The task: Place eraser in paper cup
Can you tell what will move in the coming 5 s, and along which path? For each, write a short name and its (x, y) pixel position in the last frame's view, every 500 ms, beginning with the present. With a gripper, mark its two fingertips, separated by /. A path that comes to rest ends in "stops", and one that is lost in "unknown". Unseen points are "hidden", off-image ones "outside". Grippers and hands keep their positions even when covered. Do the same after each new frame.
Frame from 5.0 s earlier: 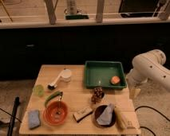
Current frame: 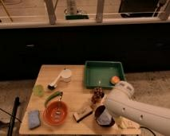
robot's right gripper: (119, 124)/(104, 104) (113, 126)/(98, 107) (109, 128)/(94, 108) (105, 129)/(92, 109) (103, 129)/(90, 110) (100, 127)/(86, 109) (94, 124)/(80, 107) (90, 123)/(78, 105) (87, 124)/(77, 106) (87, 125)/(78, 107) (88, 124)/(79, 106)

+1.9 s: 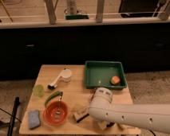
whiteboard eraser: (83, 115) (83, 115) (83, 115) (83, 115) (83, 115) (83, 115) (83, 115) (83, 115) (82, 112) (82, 108) (81, 104)
robot's right gripper: (103, 129)/(90, 110) (100, 127)/(87, 109) (94, 124)/(81, 107) (91, 123)/(78, 105) (88, 123)/(77, 106) (87, 124)/(77, 107) (88, 124)/(79, 107) (87, 123)/(78, 107) (83, 118)/(80, 112) (82, 114)/(81, 113) (80, 111)/(80, 110)

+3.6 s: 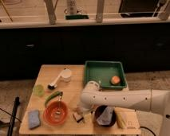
whiteboard eraser: (83, 115) (82, 111) (82, 107) (81, 104) (81, 100) (81, 96) (80, 93) (80, 89) (79, 86) (79, 82) (77, 81)
robot's right gripper: (86, 122)/(78, 108) (83, 117)/(80, 113) (82, 113)/(81, 112) (80, 111)/(80, 110) (80, 106)/(80, 105) (82, 97)/(81, 96) (81, 94)/(80, 93) (79, 89)/(79, 88) (78, 86)/(78, 85) (77, 83)/(76, 82) (76, 80)/(75, 79)

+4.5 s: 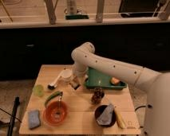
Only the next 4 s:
whiteboard eraser: (79, 82) (77, 81) (76, 80) (75, 78) (73, 77) (72, 76) (70, 75) (69, 74) (67, 72)
robot's right gripper: (77, 83)/(76, 82) (76, 80)/(75, 79) (75, 77)/(74, 77) (73, 76)/(72, 75) (71, 75)/(71, 75) (70, 75)/(69, 74) (68, 75)/(67, 74) (67, 75)/(66, 74) (66, 74)/(65, 73)

